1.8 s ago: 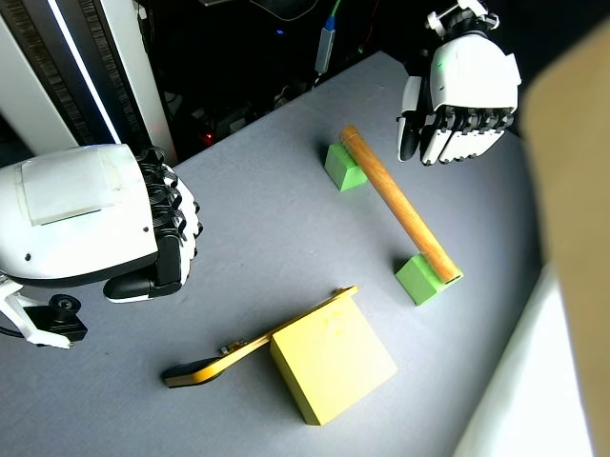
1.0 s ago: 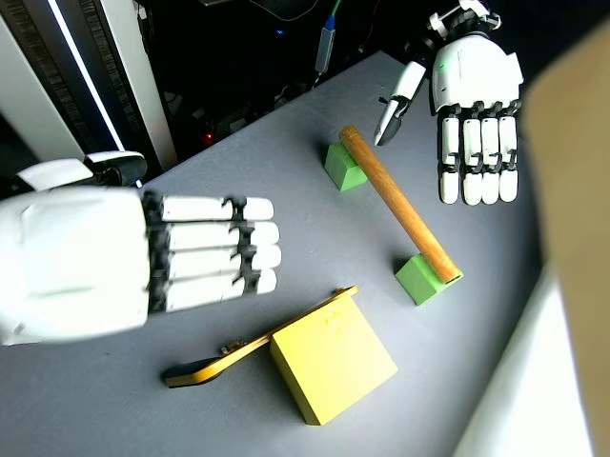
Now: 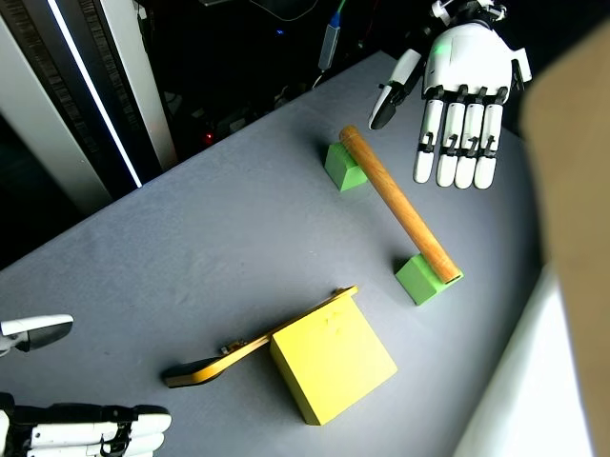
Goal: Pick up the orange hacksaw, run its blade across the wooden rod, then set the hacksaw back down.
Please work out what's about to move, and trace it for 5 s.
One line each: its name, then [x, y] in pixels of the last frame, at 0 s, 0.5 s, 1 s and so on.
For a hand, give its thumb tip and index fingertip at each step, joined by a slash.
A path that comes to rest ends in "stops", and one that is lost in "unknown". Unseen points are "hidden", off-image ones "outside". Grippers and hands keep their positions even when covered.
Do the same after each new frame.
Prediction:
orange hacksaw: [257, 341] [257, 341] [257, 341] [257, 341] [257, 341] [257, 341] [257, 341] [257, 341] [257, 341] [245, 335] [242, 313]
left robot hand: [72, 324]/[171, 420] [101, 333]/[196, 418] [130, 342]/[222, 417] [159, 341]/[248, 408] [186, 326]/[273, 387] [198, 331]/[280, 379] [204, 331]/[285, 381] [210, 331]/[291, 383] [214, 333]/[293, 383] [215, 332]/[262, 354] [221, 315]/[253, 320]
right robot hand: [373, 128]/[420, 182] [366, 114]/[408, 169] [360, 101]/[396, 157] [354, 88]/[384, 145] [349, 74]/[370, 135] [347, 77]/[366, 139] [344, 79]/[361, 141] [341, 81]/[356, 143] stops

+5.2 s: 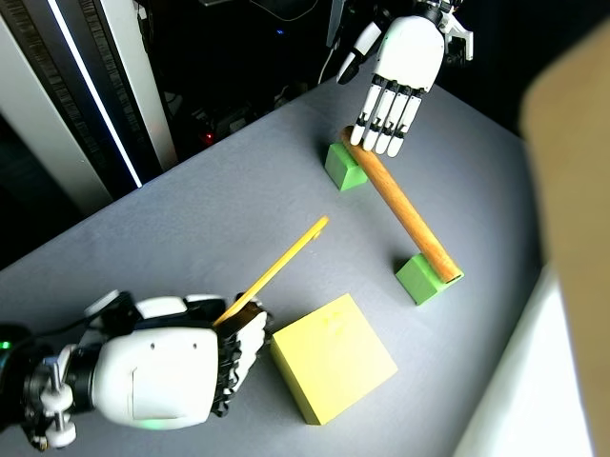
orange hacksaw: [244, 301] [284, 289] [297, 291] [286, 278] [287, 257] [337, 246] [381, 229] [389, 219] [375, 217] [361, 215] [354, 212]
left robot hand: [224, 304]/[256, 307] [264, 298]/[293, 297] [276, 297]/[307, 296] [265, 275]/[297, 276] [274, 235]/[307, 239] [329, 220]/[366, 219] [370, 204]/[411, 205] [377, 199]/[416, 203] [366, 201]/[399, 206] [355, 203]/[382, 209] [348, 201]/[373, 207]

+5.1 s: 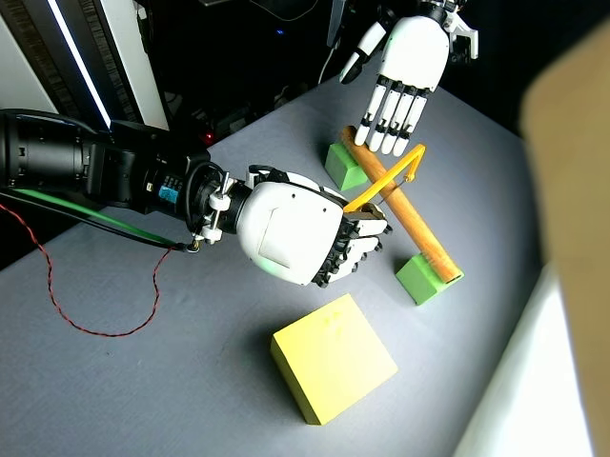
orange hacksaw: [353, 211] [347, 213] [368, 203] [384, 193] [381, 185] [362, 189] [324, 208] [285, 220] [235, 223] [215, 238] [209, 233]
left robot hand: [347, 201]/[372, 207] [339, 205]/[364, 209] [358, 196]/[382, 202] [372, 187]/[395, 195] [369, 181]/[392, 187] [351, 186]/[372, 191] [313, 204]/[336, 210] [277, 215]/[303, 222] [230, 216]/[256, 224] [210, 231]/[233, 239] [202, 229]/[226, 236]

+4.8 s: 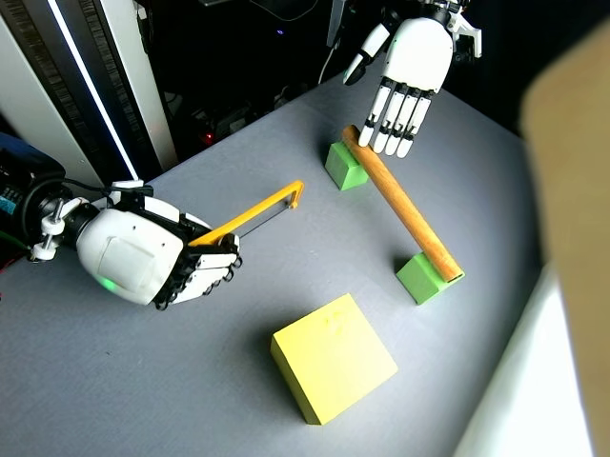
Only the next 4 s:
orange hacksaw: [215, 236] [198, 229] [204, 235] [220, 252] [230, 262] stops
left robot hand: [210, 230]/[234, 238] [191, 227]/[213, 232] [195, 231]/[214, 241] [201, 204]/[231, 264] [200, 196]/[237, 292] [190, 218]/[226, 327] [219, 202]/[247, 278] [258, 178]/[276, 207] [290, 158]/[299, 150]
right robot hand: [346, 83]/[362, 145] [346, 83]/[362, 145] [346, 83]/[362, 145] [346, 83]/[362, 145] [347, 85]/[366, 147] [350, 90]/[376, 154] [343, 91]/[365, 138] [332, 91]/[348, 118] [324, 91]/[335, 101]

